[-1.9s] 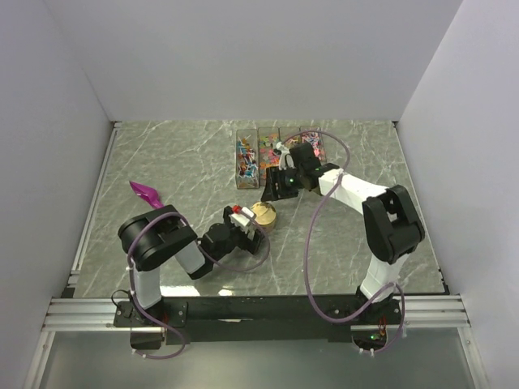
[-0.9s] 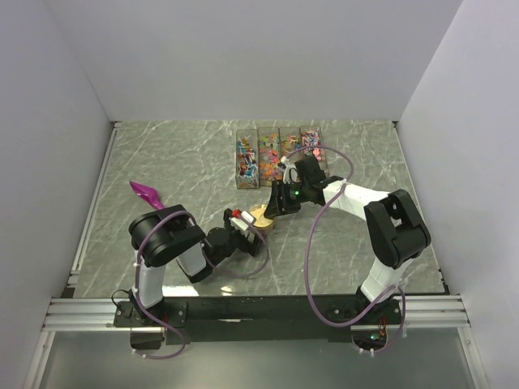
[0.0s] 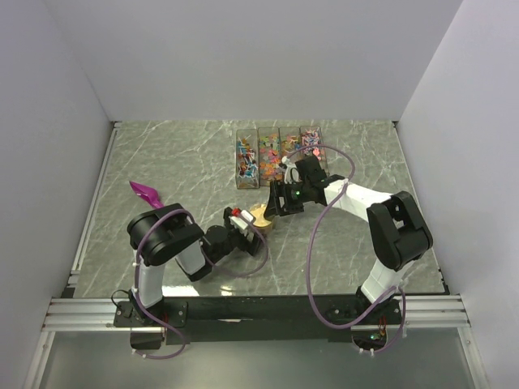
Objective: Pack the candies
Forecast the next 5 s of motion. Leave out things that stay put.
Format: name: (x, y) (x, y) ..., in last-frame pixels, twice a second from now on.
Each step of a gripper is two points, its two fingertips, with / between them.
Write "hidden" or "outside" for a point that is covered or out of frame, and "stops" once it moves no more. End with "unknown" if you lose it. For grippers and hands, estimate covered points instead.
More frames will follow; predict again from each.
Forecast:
candy jar with gold lid: (261, 218) (263, 217) (263, 217) (264, 218) (265, 219) (265, 219) (266, 221) (268, 223) (270, 225) (272, 228) (274, 228)
robot's left gripper: (247, 218)/(265, 235) (251, 217)/(269, 234) (252, 214)/(270, 232) (256, 216)/(271, 232) (258, 217)/(272, 232) (258, 217)/(272, 232) (258, 216)/(272, 231) (257, 216)/(272, 231) (264, 224)/(275, 241) (267, 226)/(277, 244) (268, 224)/(279, 242)
robot's right gripper: (265, 215)/(279, 214) (265, 211)/(281, 209) (263, 202)/(278, 199) (263, 200)/(272, 199) (265, 202)/(270, 201) (268, 205)/(272, 205) (274, 210)/(275, 210) (274, 222)/(274, 222) (270, 207)/(281, 201) (267, 218)/(276, 211) (261, 220)/(271, 212)

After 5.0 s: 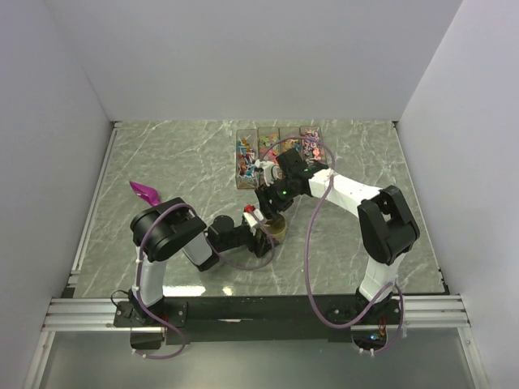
candy jar with gold lid: (274, 228) (275, 228) (275, 228) (275, 228) (273, 223) (269, 217) (275, 226) (277, 228) (278, 229) (274, 225) (264, 211)
robot's left gripper: (268, 224)/(279, 242) (268, 223)/(279, 241) (268, 223)/(279, 241) (267, 223)/(279, 240) (267, 222)/(280, 239) (261, 216)/(276, 231) (269, 222)/(281, 239) (270, 222)/(281, 240) (271, 224)/(282, 241) (271, 226)/(284, 242) (256, 211)/(273, 222)
robot's right gripper: (261, 221)/(271, 212) (264, 220)/(274, 213) (267, 216)/(274, 212) (274, 215)/(278, 213) (284, 225)/(286, 224) (287, 231)/(293, 229) (272, 213)/(279, 208) (275, 216)/(279, 212) (278, 217)/(280, 215) (280, 219)/(282, 219) (294, 265)/(294, 265)

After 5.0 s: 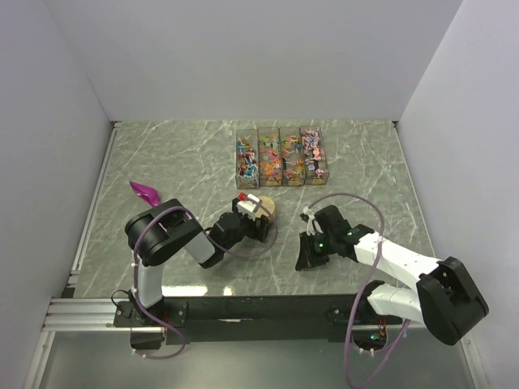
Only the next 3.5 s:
candy jar with gold lid: (264, 211) (270, 219) (271, 224) stops
robot's left gripper: (255, 211)/(273, 222) (257, 215)/(277, 230) (253, 215)/(275, 232) (189, 193)/(218, 198) (145, 210)/(174, 207) (136, 213)/(163, 206) stops
robot's right gripper: (296, 267)/(296, 267) (301, 241)/(314, 240) (314, 224)/(340, 225) (348, 210)/(375, 214) (368, 213)/(395, 218) (362, 214)/(390, 218) stops

